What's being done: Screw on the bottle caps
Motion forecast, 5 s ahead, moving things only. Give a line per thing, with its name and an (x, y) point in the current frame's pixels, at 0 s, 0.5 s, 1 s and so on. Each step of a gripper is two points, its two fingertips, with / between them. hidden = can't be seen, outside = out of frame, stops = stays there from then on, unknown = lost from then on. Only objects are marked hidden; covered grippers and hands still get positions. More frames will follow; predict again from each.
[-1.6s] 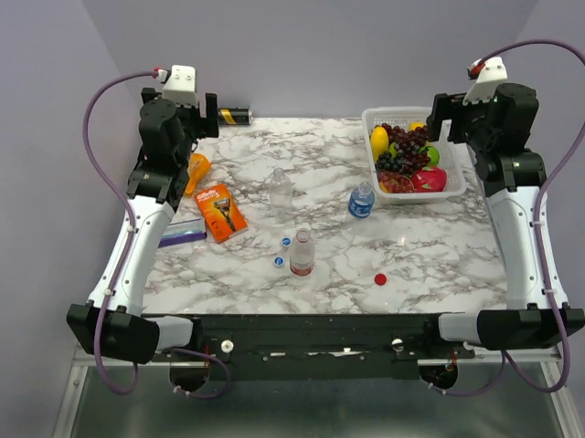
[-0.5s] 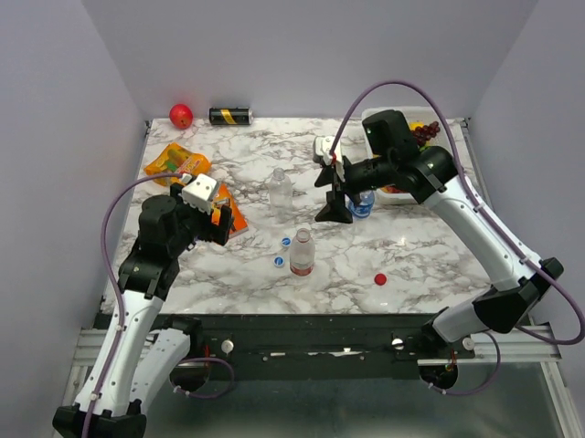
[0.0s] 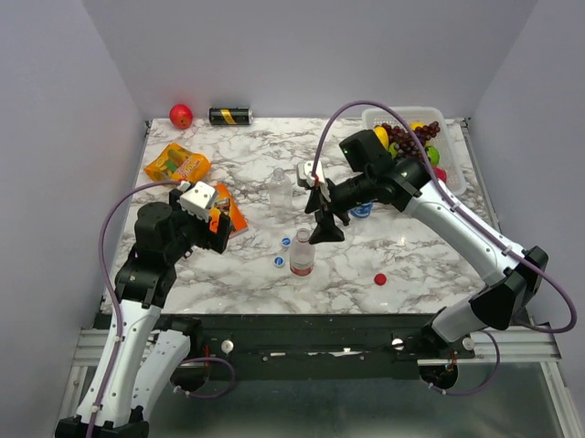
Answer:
clear bottle with red label: (302, 253) (302, 253) (302, 253) (300, 246) (298, 238) (296, 236) (296, 238) (294, 237) (291, 237) (288, 244) (292, 244)
robot's left gripper: (203, 207)/(233, 223) (205, 211)/(235, 227) (209, 212)/(237, 228) (250, 228)/(267, 255) (283, 234)/(294, 265) (297, 236)/(307, 266) (302, 237)/(311, 264) (304, 235)/(313, 259) (300, 242)/(308, 261) (295, 245)/(303, 263) (295, 249)/(303, 268)
robot's right gripper: (309, 241)/(305, 213) (302, 249)/(297, 225) (298, 245)/(295, 231) (296, 226)/(295, 215) (295, 218)/(295, 207) (293, 219)/(292, 208) (292, 219)/(291, 209) (291, 219)/(290, 209) (321, 215)/(327, 182) (372, 286)/(369, 261) (383, 294)/(380, 272)

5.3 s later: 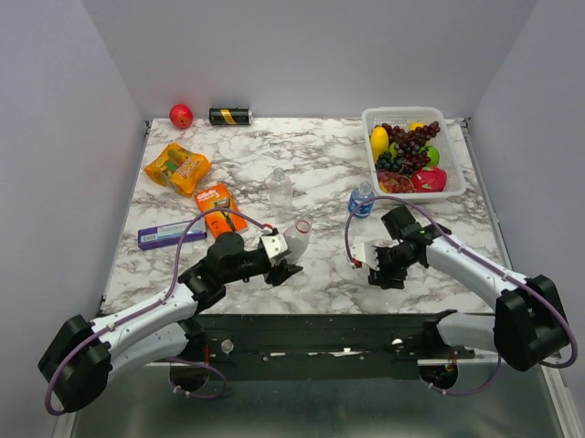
clear bottle with red label: (292, 244) (292, 242) (292, 242) (292, 242) (294, 243) (306, 257) (310, 262) stops
red bottle cap: hidden hidden hidden hidden hidden (365, 213) (352, 233) (339, 250) (334, 255) (331, 256) (328, 256)
robot's left gripper: (296, 249)/(303, 267) (296, 248)/(303, 266) (296, 247)/(304, 265) (297, 247)/(304, 264) (297, 247)/(305, 265) (311, 260)/(315, 278) (317, 261)/(320, 281) stops
robot's right gripper: (383, 287)/(380, 268) (381, 286)/(378, 269) (381, 289)/(379, 273) (381, 287)/(378, 273) (383, 285)/(381, 275) (370, 222)/(370, 209) (345, 246)/(340, 233) (338, 255)/(332, 243) stops

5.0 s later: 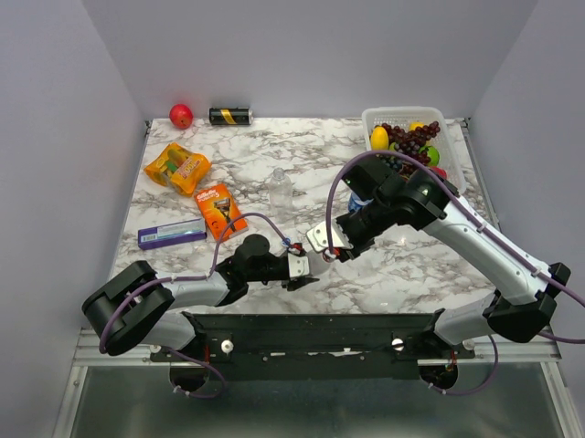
clear bottle with red label: (311, 265) (311, 262) (310, 261) (305, 258) (304, 251) (306, 243) (311, 248) (309, 254) (306, 261) stops
red bottle cap: (328, 255) (328, 253) (326, 249) (322, 243) (323, 236) (326, 226) (330, 232) (330, 241) (332, 252) stops
robot's left gripper: (318, 260)/(320, 279) (318, 258)/(320, 277) (317, 257)/(321, 275) (309, 253)/(315, 270) (300, 246)/(308, 262) (300, 239)/(309, 254) (312, 245)/(319, 262) (306, 260)/(308, 278) stops
robot's right gripper: (335, 256)/(328, 244) (334, 257)/(327, 245) (332, 254)/(326, 242) (323, 248)/(322, 237) (321, 237)/(326, 230) (319, 225)/(327, 219) (311, 202)/(324, 182) (355, 260)/(342, 228) (347, 262)/(330, 240) (341, 262)/(328, 248) (336, 259)/(327, 248)

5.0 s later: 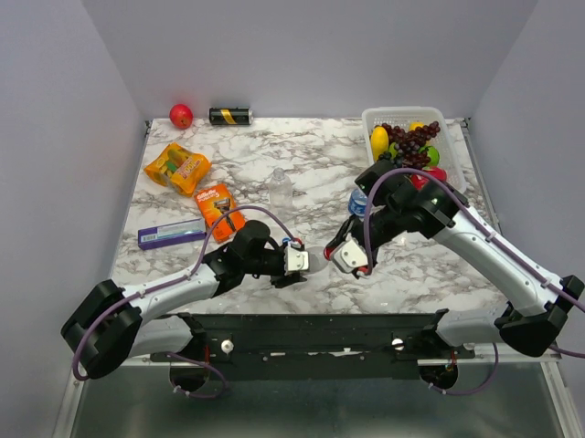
clear bottle with red label: (306, 260) (300, 249) (296, 243) (303, 244) (304, 252) (304, 254) (303, 250) (296, 236) (298, 222) (306, 214) (315, 214)
red bottle cap: (330, 253) (321, 234) (320, 227) (328, 233) (331, 244) (331, 247) (328, 242) (321, 221) (316, 200) (317, 186) (327, 182)
robot's left gripper: (307, 261)/(308, 279) (294, 243)/(301, 259) (272, 234)/(281, 248) (288, 240)/(295, 257) (297, 252)/(300, 270) (298, 253)/(300, 271) (297, 253)/(300, 272) (271, 227)/(283, 241) (279, 224)/(292, 237) (302, 224)/(312, 237) (306, 228)/(315, 241)
robot's right gripper: (336, 258)/(327, 248) (318, 231)/(315, 220) (319, 226)/(321, 223) (333, 202)/(332, 187) (345, 254)/(336, 230) (336, 255)/(328, 237) (330, 249)/(327, 242) (313, 210)/(316, 207) (327, 182)/(336, 171) (313, 193)/(323, 173) (307, 184)/(309, 179)

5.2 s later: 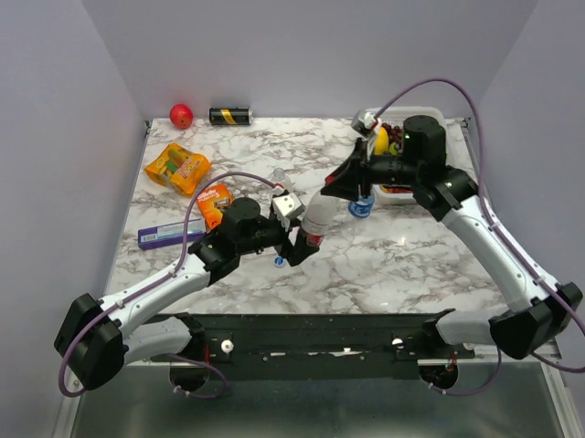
clear bottle with red label: (319, 214) (390, 221) (416, 216) (416, 206) stops
red bottle cap: (331, 181) (404, 196) (426, 193) (427, 185) (428, 186) (430, 187) (430, 187) hidden hidden hidden hidden
clear bottle with blue label: (359, 205) (359, 205) (359, 205) (359, 205) (359, 205) (359, 205) (359, 205) (359, 205) (359, 205) (355, 205) (344, 208)
robot's left gripper: (303, 223)/(319, 247) (293, 225)/(310, 250) (292, 228)/(309, 252) (289, 227)/(306, 251) (289, 228)/(306, 252) (290, 228)/(306, 252) (289, 228)/(306, 252) (283, 224)/(300, 247) (279, 222)/(297, 245) (285, 217)/(303, 241) (312, 222)/(328, 249)
robot's right gripper: (323, 187)/(327, 179) (401, 205)/(409, 197) (418, 192)/(427, 186) (416, 187)/(425, 182) (414, 188)/(431, 181) (413, 189)/(433, 181) (399, 179)/(421, 163) (360, 195)/(375, 177) (362, 186)/(368, 179) (362, 188)/(367, 183) (350, 184)/(354, 179)

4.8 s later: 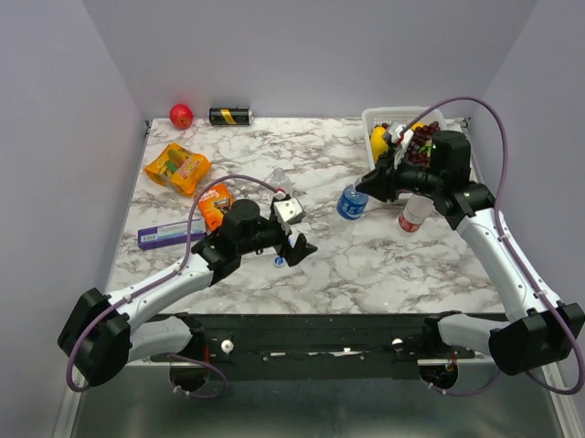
clear bottle with blue label: (351, 205) (336, 211) (330, 213) (327, 212) (284, 199) (221, 184) (186, 182) (181, 183) (184, 184) (203, 196) (248, 225)
robot's left gripper: (302, 220)/(317, 247) (316, 215)/(333, 240) (324, 213)/(340, 238) (320, 220)/(334, 241) (290, 205)/(303, 221) (223, 193)/(244, 203) (190, 193)/(214, 196) (193, 196)/(216, 199) (196, 199)/(218, 202) (200, 201)/(221, 204) (228, 214)/(245, 225)
robot's right gripper: (357, 185)/(361, 180) (345, 187)/(348, 182) (338, 189)/(340, 183) (335, 189)/(338, 184) (333, 167)/(340, 148) (301, 232)/(297, 212) (283, 265)/(274, 250) (283, 268)/(275, 253) (282, 268)/(275, 256) (279, 267)/(274, 259) (300, 259)/(295, 250)

